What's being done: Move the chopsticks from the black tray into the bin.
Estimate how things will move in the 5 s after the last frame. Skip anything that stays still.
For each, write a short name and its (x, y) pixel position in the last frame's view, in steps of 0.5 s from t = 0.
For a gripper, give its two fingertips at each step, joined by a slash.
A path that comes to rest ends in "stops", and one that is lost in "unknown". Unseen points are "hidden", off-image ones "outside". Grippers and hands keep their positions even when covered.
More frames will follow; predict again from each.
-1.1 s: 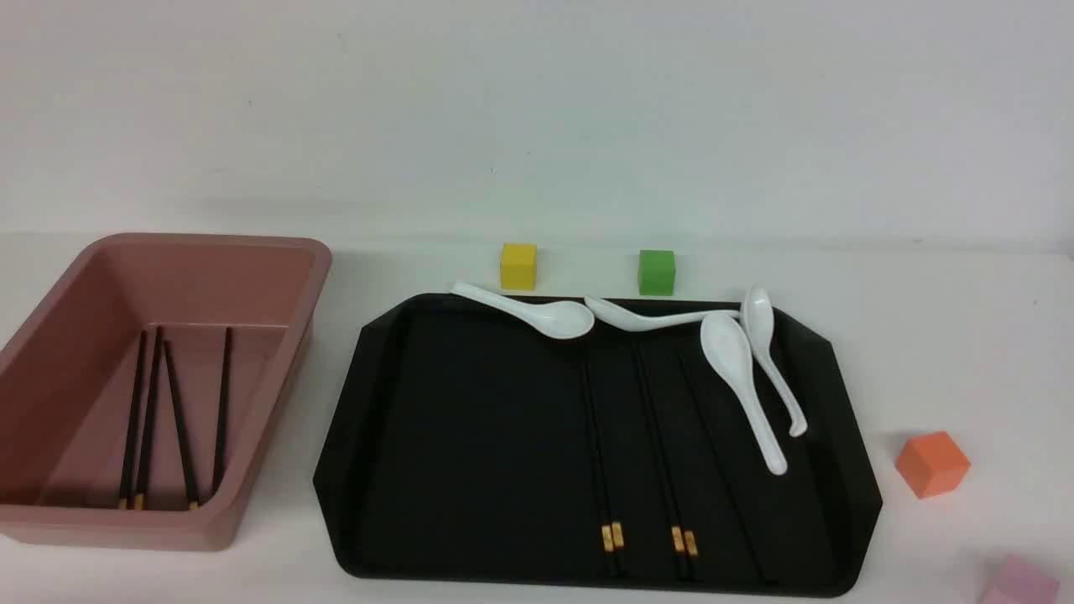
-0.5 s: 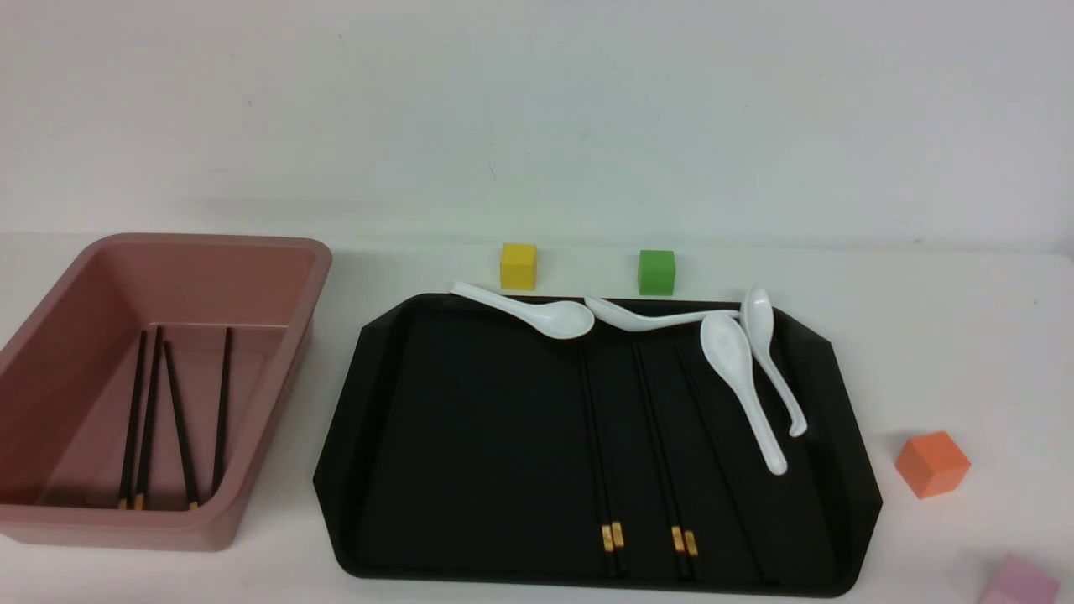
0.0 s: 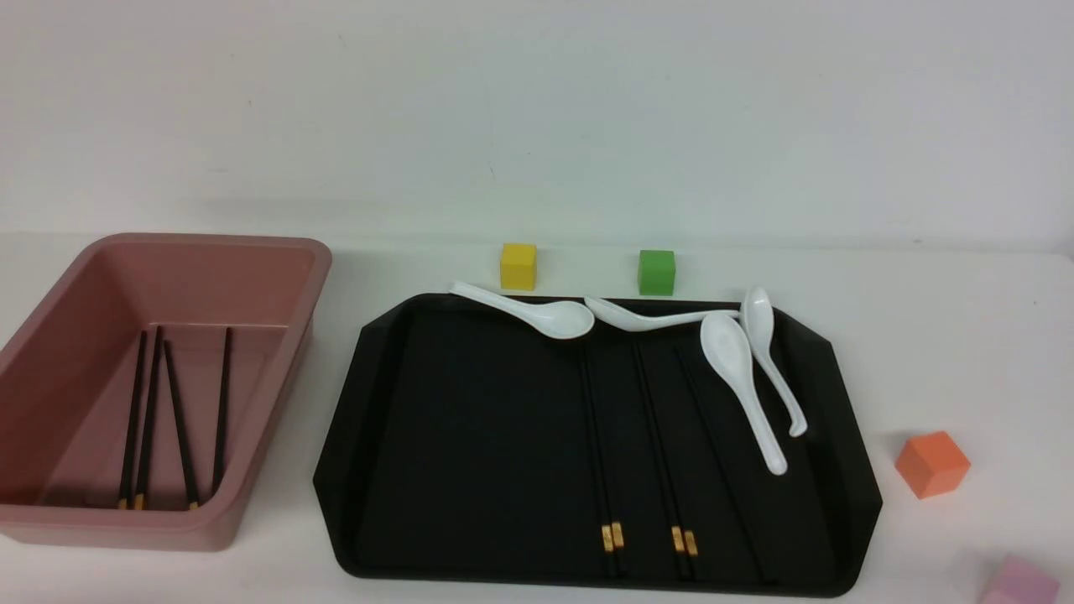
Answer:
black chopstick with gold band: (596, 461) (596, 461) (596, 461) (596, 461) (596, 461) (596, 461) (596, 461) (592, 456) (566, 415) (188, 211) (183, 344)
black chopstick with gold band: (604, 460) (604, 460) (604, 460) (604, 460) (604, 460) (604, 460) (604, 460) (601, 454) (576, 414) (196, 209) (192, 341)
robot's right gripper: outside outside outside outside (899, 552)/(901, 553) (600, 524)/(603, 523) (592, 476)/(624, 471) (587, 508)/(627, 501) (577, 483)/(597, 479) (193, 289)/(217, 291) (155, 364)/(185, 362)

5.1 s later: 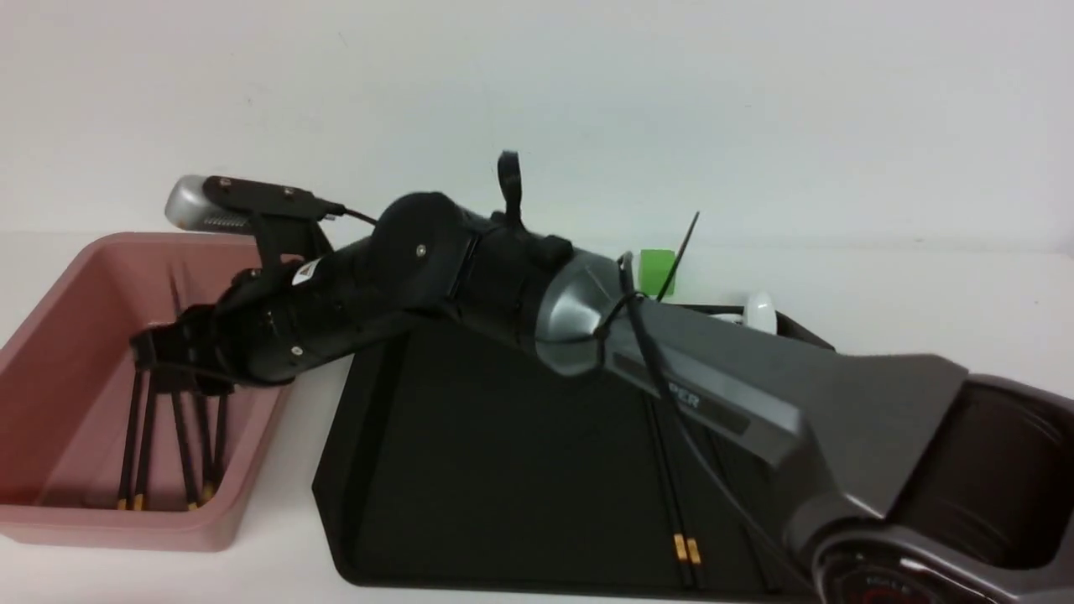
black chopstick with gold band: (190, 386) (173, 423) stops
black chopstick with gold band: (198, 383) (134, 398) (156, 422) stops
robot's right gripper: (158, 372)/(192, 369) (294, 256)/(332, 246) outside outside (976, 437)/(978, 435) (973, 447)/(976, 442) (1044, 562)/(1050, 558) outside outside stops

